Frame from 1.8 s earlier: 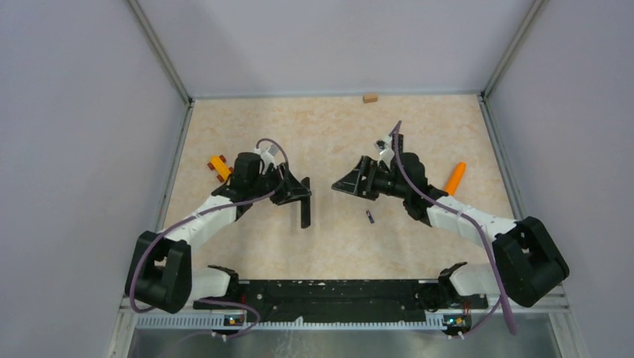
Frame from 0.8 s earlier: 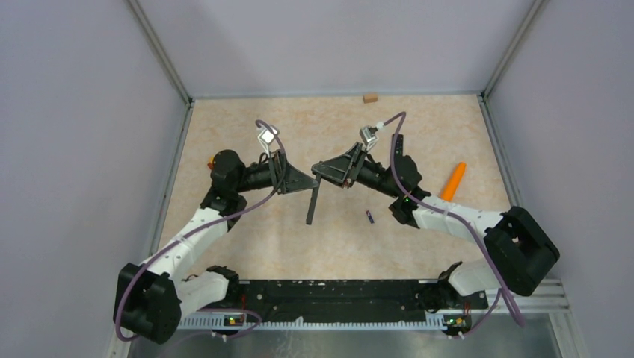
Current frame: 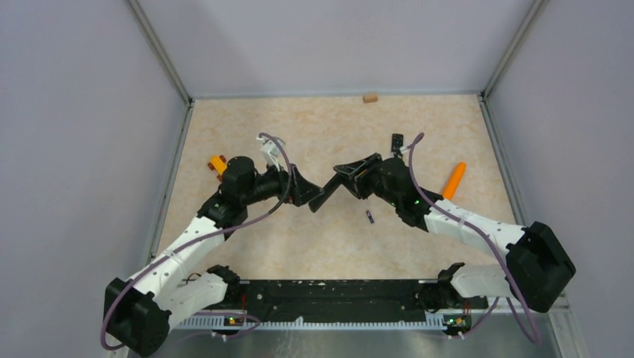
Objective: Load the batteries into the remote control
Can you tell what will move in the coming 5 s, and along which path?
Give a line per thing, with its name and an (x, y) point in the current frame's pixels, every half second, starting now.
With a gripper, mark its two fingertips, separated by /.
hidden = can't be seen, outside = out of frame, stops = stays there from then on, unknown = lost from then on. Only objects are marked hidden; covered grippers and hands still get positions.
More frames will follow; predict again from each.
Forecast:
black remote control: (328, 191) (326, 185) (328, 189) (329, 192) (331, 196) (328, 200) (325, 196) (322, 194) (321, 189) (321, 184) (321, 180)
black battery cover: (339, 178) (339, 176) (342, 182) (346, 187) (350, 193) (347, 200) (345, 196) (343, 193) (341, 187) (341, 181) (340, 177)
robot's left gripper: (307, 183)/(323, 189) (314, 190)/(325, 195) (320, 192)/(322, 193) (322, 194)/(324, 195) (319, 200)/(320, 201) (319, 204)/(320, 205) (317, 200)/(318, 201) (314, 197)/(315, 198) (311, 193)/(312, 194) (310, 189)/(311, 191) (310, 184)/(311, 184)
robot's right gripper: (336, 169)/(339, 177) (334, 168)/(336, 178) (334, 170)/(335, 180) (340, 173)/(351, 186) (339, 202)/(344, 193) (337, 197)/(339, 189) (337, 193)/(338, 189) (339, 192)/(339, 186) (338, 188)/(342, 179) (343, 180)/(348, 176) (345, 177)/(347, 176)

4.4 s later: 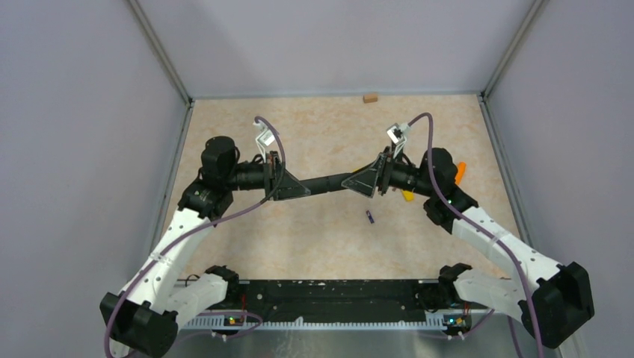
black remote control: (321, 185) (321, 180) (320, 179) (318, 179) (307, 175) (297, 172) (301, 173) (306, 178) (314, 184) (318, 185) (318, 173)
black battery cover: (341, 182) (340, 177) (339, 176) (338, 174) (345, 169) (360, 198) (367, 230) (368, 236) stops
robot's left gripper: (310, 190)/(311, 191) (310, 184)/(311, 185) (310, 183)/(311, 184) (309, 182)/(310, 183) (298, 180)/(300, 180) (292, 176)/(295, 176) (297, 178)/(299, 178) (300, 181)/(302, 181) (308, 190)/(309, 191) (308, 192)/(308, 193) (305, 165)/(308, 169)
robot's right gripper: (342, 181)/(349, 175) (344, 177)/(347, 176) (345, 177)/(347, 176) (345, 175)/(346, 175) (354, 164)/(355, 164) (372, 213)/(373, 214) (372, 231)/(373, 232) (371, 224)/(386, 230) (348, 191)/(354, 188) (335, 179)/(334, 178) (349, 156)/(349, 155)

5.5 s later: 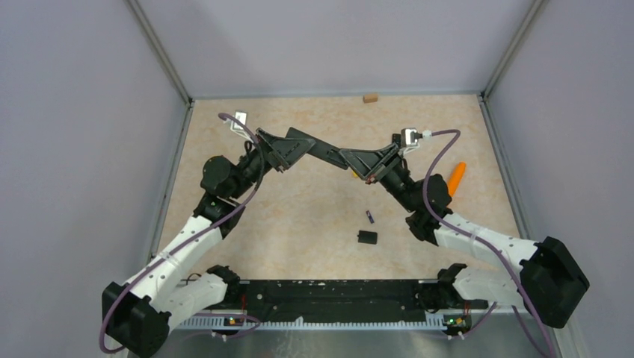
black remote control: (319, 148) (315, 153) (307, 165) (306, 176) (307, 187) (308, 193) (308, 193) (307, 190) (310, 186) (315, 186) (324, 182)
blue and purple battery: (369, 217) (369, 217) (369, 217) (369, 217) (369, 217) (369, 217) (370, 217) (372, 215) (359, 192) (348, 187) (344, 185)
robot's left gripper: (311, 141)/(314, 139) (311, 138)/(311, 137) (306, 154)/(307, 154) (301, 175)/(303, 175) (309, 184)/(310, 185) (310, 184)/(311, 186) (310, 184)/(312, 186) (309, 183)/(311, 184) (310, 177)/(312, 178) (315, 178)/(317, 178) (322, 166)/(323, 166)
robot's right gripper: (340, 149)/(340, 149) (337, 149)/(337, 149) (344, 164)/(355, 167) (363, 203)/(378, 203) (370, 209)/(382, 209) (367, 194)/(378, 195) (367, 214)/(375, 212) (371, 212)/(371, 212) (355, 179)/(356, 179) (345, 181)/(345, 181) (339, 172)/(340, 172)

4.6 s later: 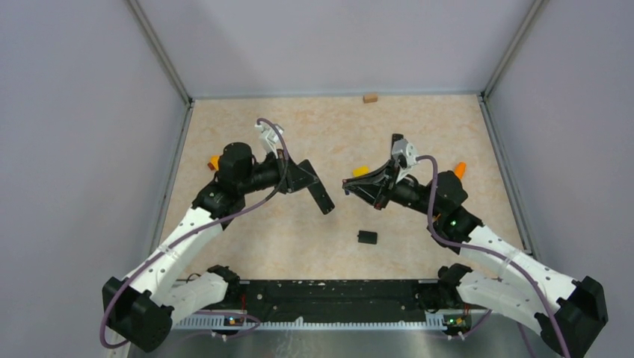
black remote control: (316, 187) (328, 180) (325, 191) (320, 188) (320, 189) (319, 188) (319, 188) stops
blue and purple battery: (346, 188) (344, 184) (341, 203) (335, 203) (334, 204) (333, 204) (332, 204) (332, 203) stops
robot's left gripper: (316, 178)/(318, 178) (326, 171)/(328, 170) (324, 182)/(325, 180) (320, 179)/(320, 178) (319, 179)/(320, 178) (319, 179)/(320, 177) stops
robot's right gripper: (344, 182)/(344, 182) (341, 177)/(341, 177) (338, 198)/(338, 198) (331, 199)/(332, 198) (330, 199)/(331, 198) (328, 200)/(330, 199) (326, 200)/(331, 197) (326, 199)/(331, 196) (327, 197)/(331, 196) (325, 194)/(330, 193) (321, 188)/(333, 186)

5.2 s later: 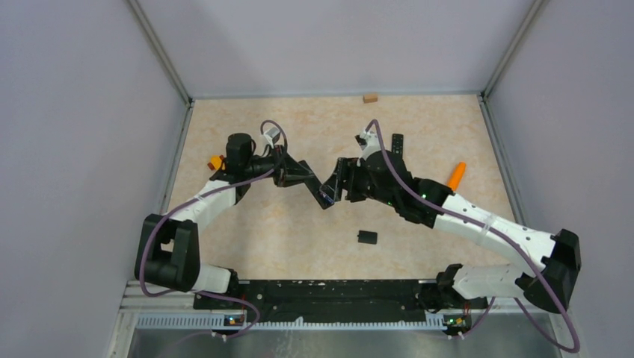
black remote control: (315, 184) (313, 181) (313, 180) (313, 178) (313, 177) (310, 174) (307, 172) (308, 177) (302, 179) stops
blue and purple battery: (328, 199) (327, 194) (327, 192) (327, 190) (327, 188) (324, 185) (321, 184) (321, 191) (315, 196) stops
robot's left gripper: (313, 176)/(314, 174) (313, 173)/(313, 171) (313, 172)/(313, 170) (312, 171)/(313, 169) (312, 168)/(312, 166) (309, 164)/(309, 162) (306, 161)/(306, 159) (307, 168)/(307, 166) (302, 168)/(303, 168) stops
robot's right gripper: (322, 187)/(340, 185) (327, 194)/(341, 199) (327, 190)/(336, 195) (326, 187)/(332, 191) (325, 182)/(330, 186) (323, 178)/(326, 181) (316, 175)/(319, 177) (318, 180)/(330, 186) (316, 192)/(330, 187) (309, 198)/(317, 191) (308, 196)/(317, 189)

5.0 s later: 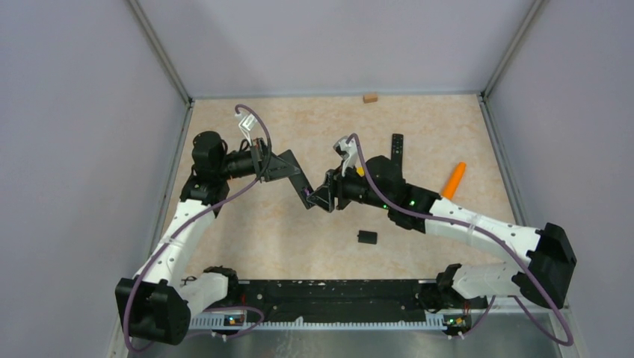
robot's right gripper: (308, 196)/(317, 189) (311, 193)/(313, 191) (310, 192)/(322, 184) (371, 169)/(381, 171) (394, 190)/(400, 192) (390, 184)/(397, 186) (392, 182)/(399, 185) (380, 188)/(381, 188) (363, 203)/(363, 203) (354, 205)/(360, 210) (358, 180)/(370, 178)

